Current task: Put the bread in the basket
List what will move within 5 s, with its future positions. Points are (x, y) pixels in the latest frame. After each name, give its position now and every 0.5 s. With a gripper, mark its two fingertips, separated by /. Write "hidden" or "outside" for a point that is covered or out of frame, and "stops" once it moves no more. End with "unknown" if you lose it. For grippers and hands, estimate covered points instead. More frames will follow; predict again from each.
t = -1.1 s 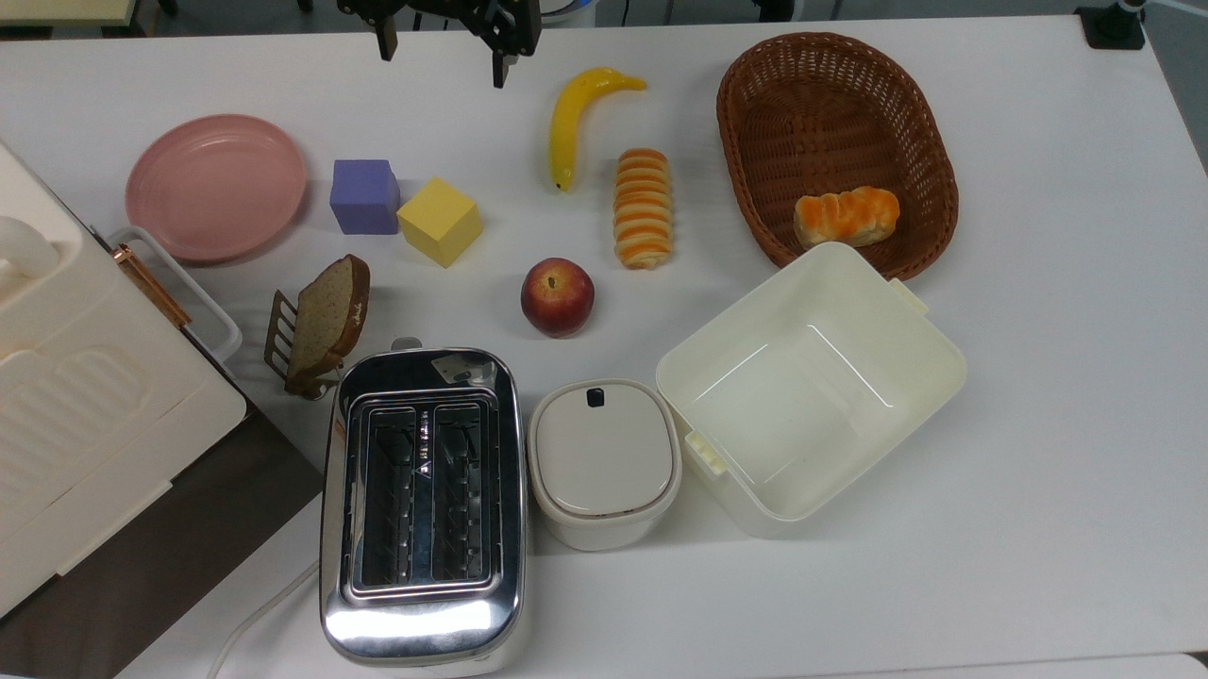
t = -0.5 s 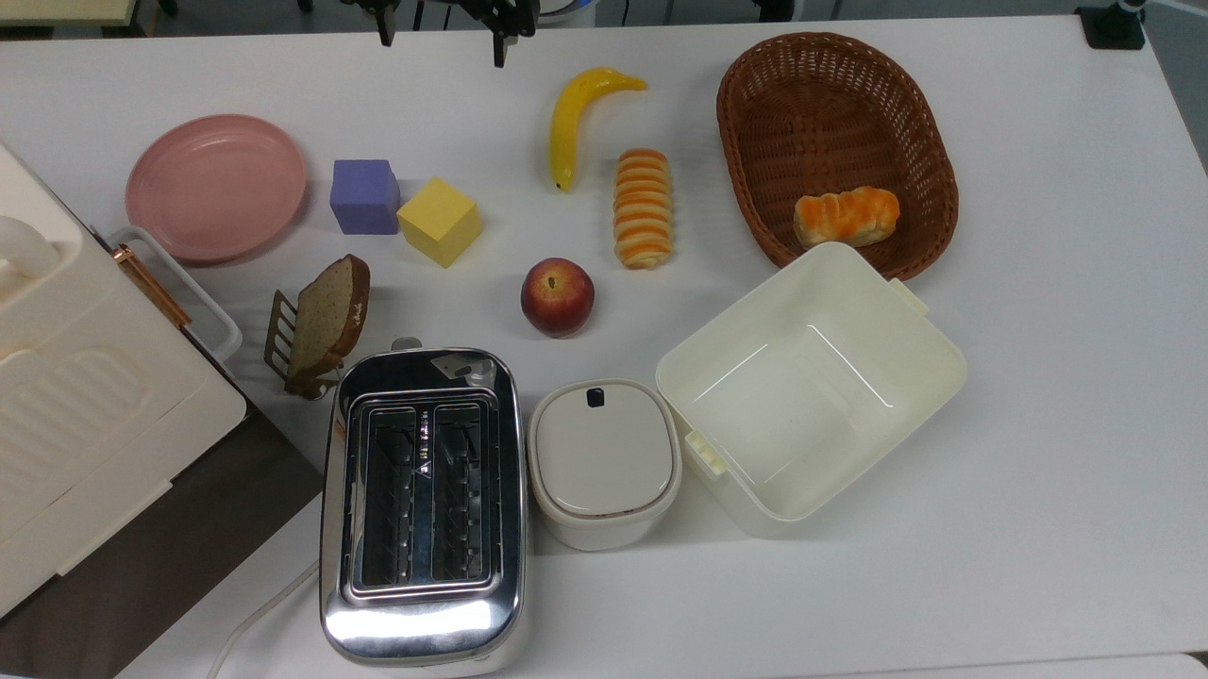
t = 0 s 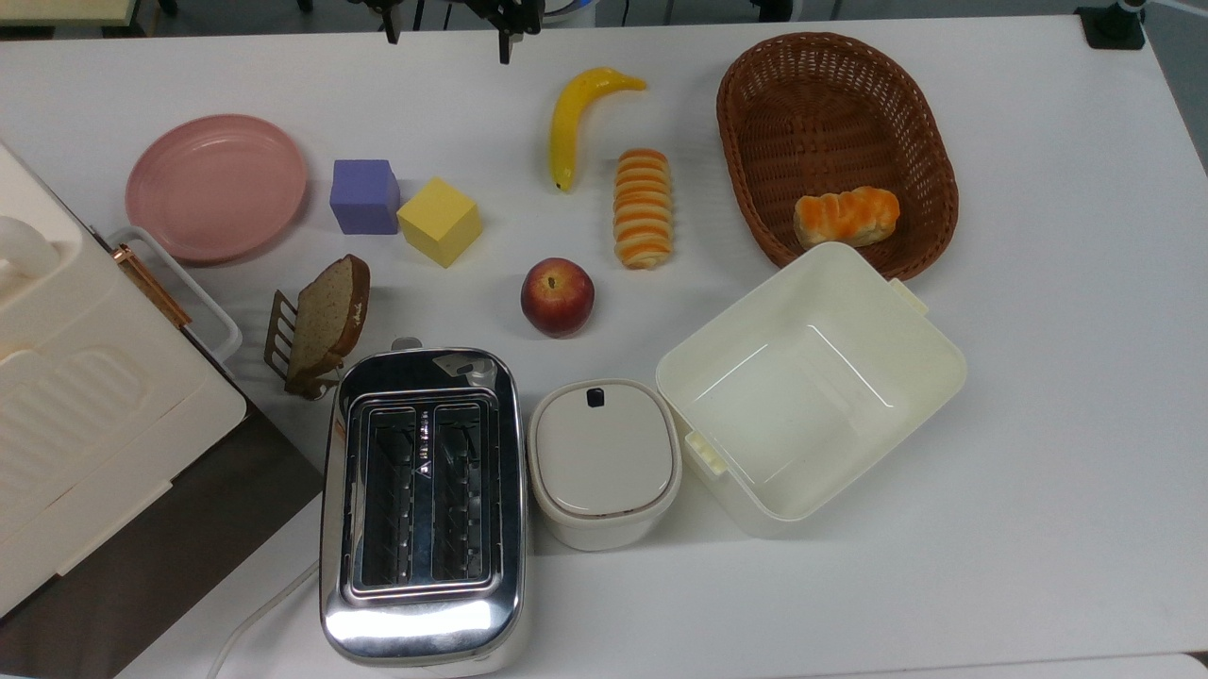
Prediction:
gripper: (401, 38)/(501, 55) (402, 39)/(501, 55) (401, 38)/(501, 55) (402, 40)/(501, 56) (424, 50)/(523, 61) (520, 99)/(613, 98) (562, 163)/(647, 161) (568, 143)/(651, 141) (587, 167)/(667, 163) (600, 192)/(677, 186) (601, 199)/(676, 193)

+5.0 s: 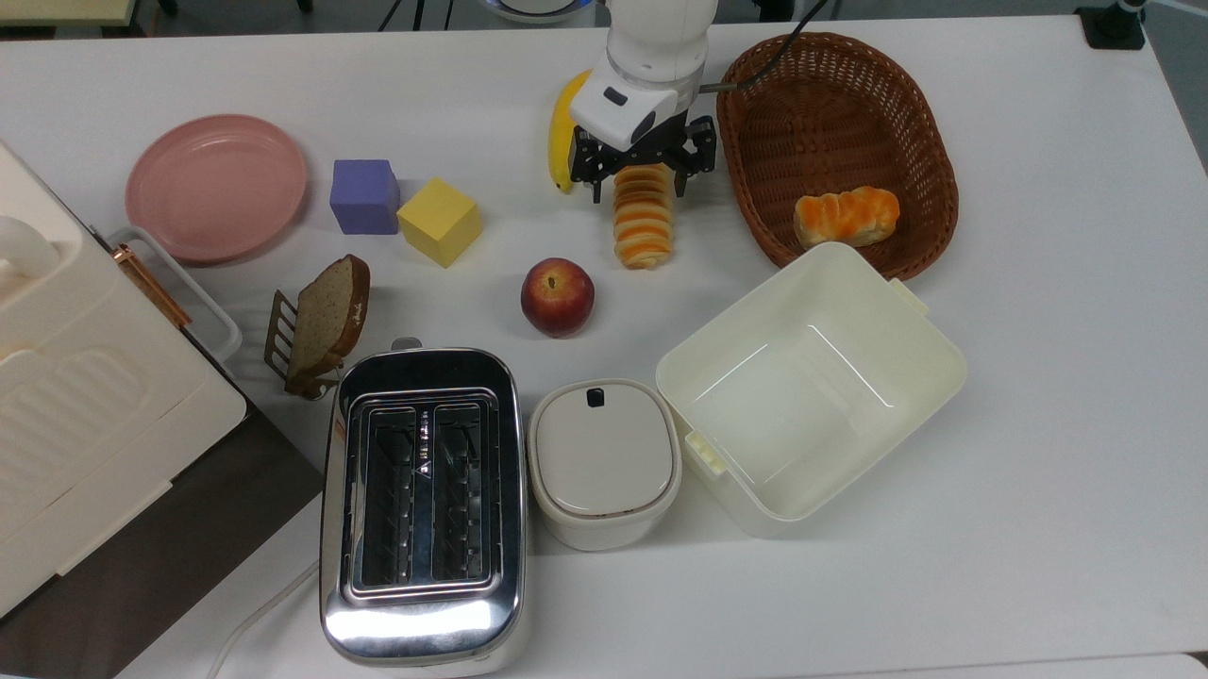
long striped bread roll: (644, 209) (644, 209) (644, 209) (646, 209) (646, 206) (664, 181) (749, 127) (809, 91) (811, 119) (821, 139) (840, 140)
gripper: (601, 199)/(676, 193) (605, 214)/(679, 207) (614, 219)/(685, 212) (636, 223)/(660, 222) (644, 224)/(656, 224) (646, 201)/(660, 200) (748, 135)/(763, 133) (803, 103)/(817, 100) (805, 100)/(840, 90) (789, 97)/(858, 80) (656, 74)/(748, 78)

